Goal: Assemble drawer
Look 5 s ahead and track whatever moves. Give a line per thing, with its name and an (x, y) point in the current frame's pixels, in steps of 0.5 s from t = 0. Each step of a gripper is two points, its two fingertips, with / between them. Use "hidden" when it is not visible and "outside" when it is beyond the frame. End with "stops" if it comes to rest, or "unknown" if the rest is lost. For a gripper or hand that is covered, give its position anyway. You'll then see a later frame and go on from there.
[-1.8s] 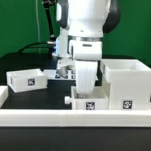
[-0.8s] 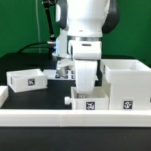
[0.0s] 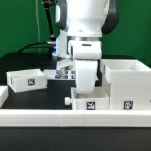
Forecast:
gripper: (81, 99)/(81, 99) (82, 99)/(82, 99) (83, 99)/(83, 99) (83, 99)/(83, 99) (82, 99)/(82, 99) (83, 99)/(83, 98) (82, 99)/(82, 98) (84, 98)/(84, 97) (83, 99)/(83, 98) (84, 95)/(82, 87) (67, 77)/(65, 71)

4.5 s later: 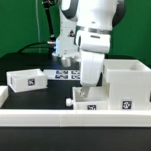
white drawer with knob: (89, 101) (89, 101) (89, 101) (89, 101) (89, 101) (89, 101) (89, 101) (89, 101) (92, 101) (98, 101) (106, 101)
gripper: (84, 95)/(82, 87) (67, 77)/(65, 71) (55, 84)/(53, 76) (49, 98)/(49, 87) (48, 103)/(48, 91) (58, 107)/(58, 95) (56, 107)/(57, 97) (59, 108)/(60, 98) (72, 108)/(72, 98) (74, 109)/(74, 98) (81, 109)/(79, 98)

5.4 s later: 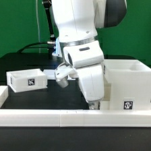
white drawer with knob: (112, 101) (119, 101) stops
gripper: (92, 110)/(86, 100) (100, 110)/(95, 100) (79, 109)/(75, 99) (44, 80)/(47, 74) (41, 77)/(45, 72) (28, 78)/(44, 74) (27, 77)/(47, 73) (30, 70)/(49, 67) (29, 71)/(49, 69) (29, 81)/(47, 78) (32, 82)/(43, 80)

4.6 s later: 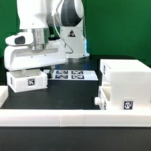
white drawer with knob: (27, 80) (26, 81) (27, 80) (43, 75) (49, 74) (54, 74) (60, 75) (66, 77) (71, 79) (76, 81) (81, 83)
gripper: (28, 82)/(47, 79) (33, 82)/(43, 80) (39, 80)/(40, 80) (57, 73)/(58, 73) (61, 72)/(62, 72) (60, 74)/(61, 74) (62, 75)/(62, 75) (69, 75)/(69, 75) (69, 76)/(69, 75) (75, 79)/(75, 78) (77, 80)/(77, 79)

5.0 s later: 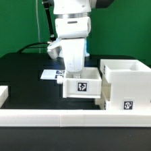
white drawer with knob: (81, 83) (82, 83) (83, 84) (84, 85) (87, 86) (90, 86) (91, 86) (93, 86) (95, 86) stops
gripper: (77, 80)/(77, 79) (79, 81)/(79, 81) (80, 82)/(80, 82) (79, 83)/(79, 82) (82, 83)/(82, 83) (83, 84)/(83, 83) (83, 84)/(83, 84) (85, 84)/(85, 83) (88, 84)/(88, 83) (89, 85)/(88, 78) (87, 64)/(86, 58)

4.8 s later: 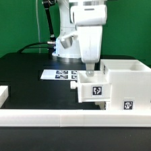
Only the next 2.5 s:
white drawer with knob: (95, 86) (95, 86) (95, 86) (95, 86) (99, 86) (113, 85)
gripper: (90, 76)/(89, 69) (75, 58)/(75, 52) (71, 70)/(70, 62) (69, 84)/(68, 75) (75, 90)/(73, 79) (96, 89)/(91, 78)

